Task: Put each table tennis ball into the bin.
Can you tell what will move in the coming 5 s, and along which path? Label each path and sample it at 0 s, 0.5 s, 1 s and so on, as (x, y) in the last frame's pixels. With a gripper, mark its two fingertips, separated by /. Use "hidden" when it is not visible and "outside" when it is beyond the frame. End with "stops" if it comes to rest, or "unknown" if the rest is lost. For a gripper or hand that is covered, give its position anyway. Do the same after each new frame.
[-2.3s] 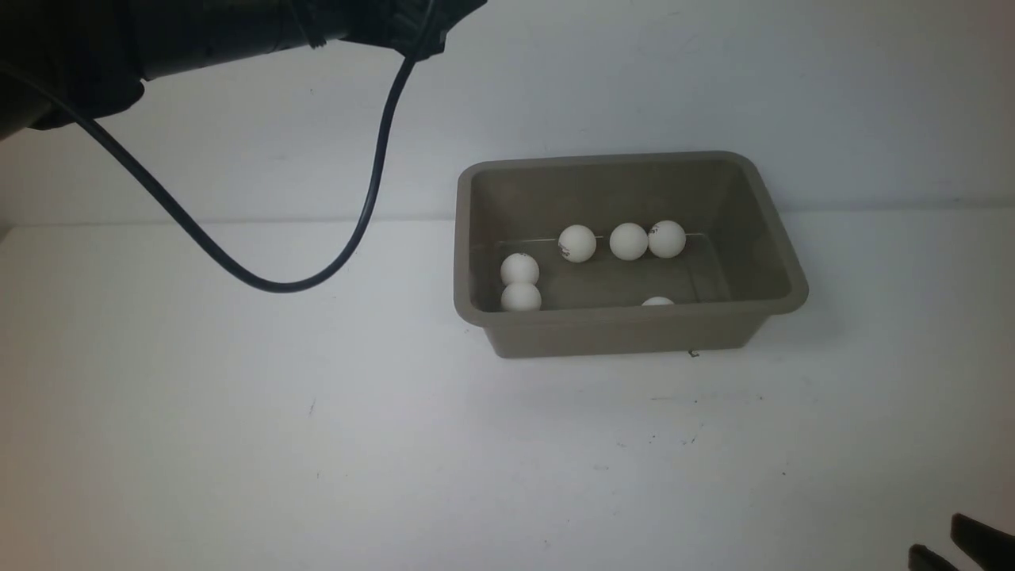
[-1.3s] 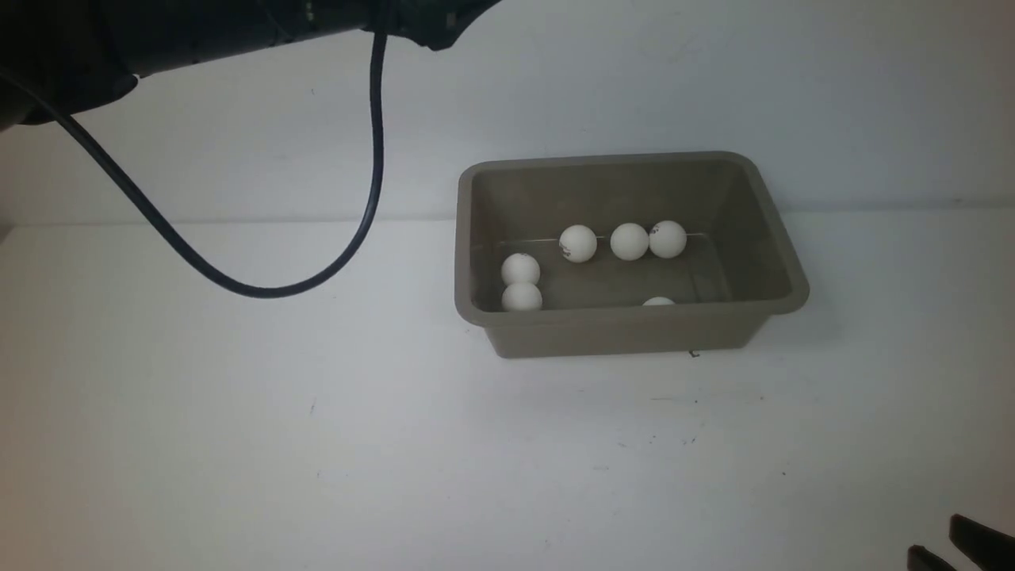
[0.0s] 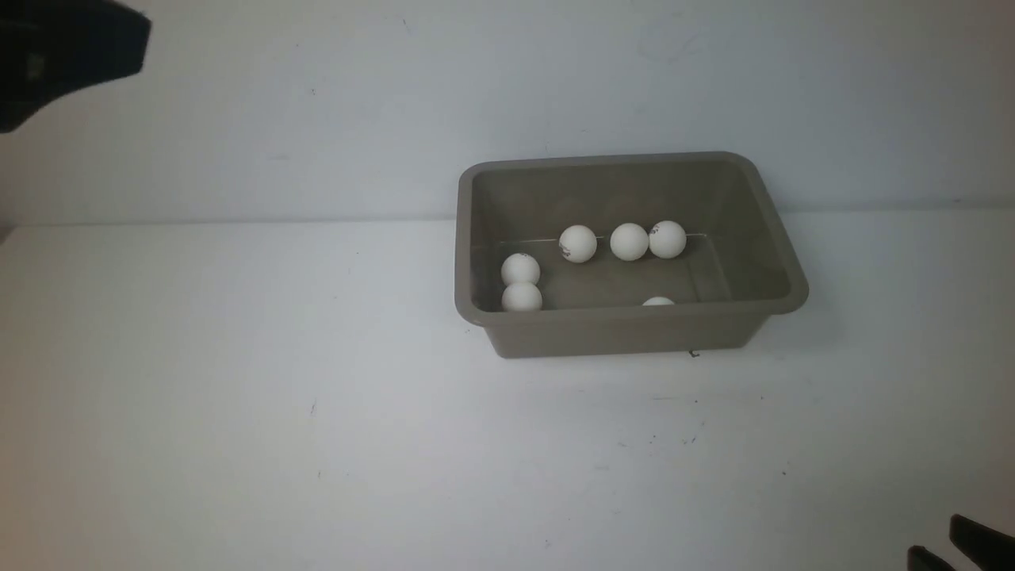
robot's left gripper: outside/(98, 111) (43, 393)/(139, 420) (86, 495)/(173, 516) (63, 530)/(151, 542) outside/(82, 559) outside outside stops
robot's right gripper: (931, 545)/(966, 522) (931, 545)/(966, 522) (931, 545)/(966, 522) (931, 545)/(966, 522) (931, 545)/(966, 522) (931, 545)/(966, 522) (931, 545)/(966, 522) (931, 545)/(966, 522) (932, 545)/(966, 522) (1012, 508)/outside outside

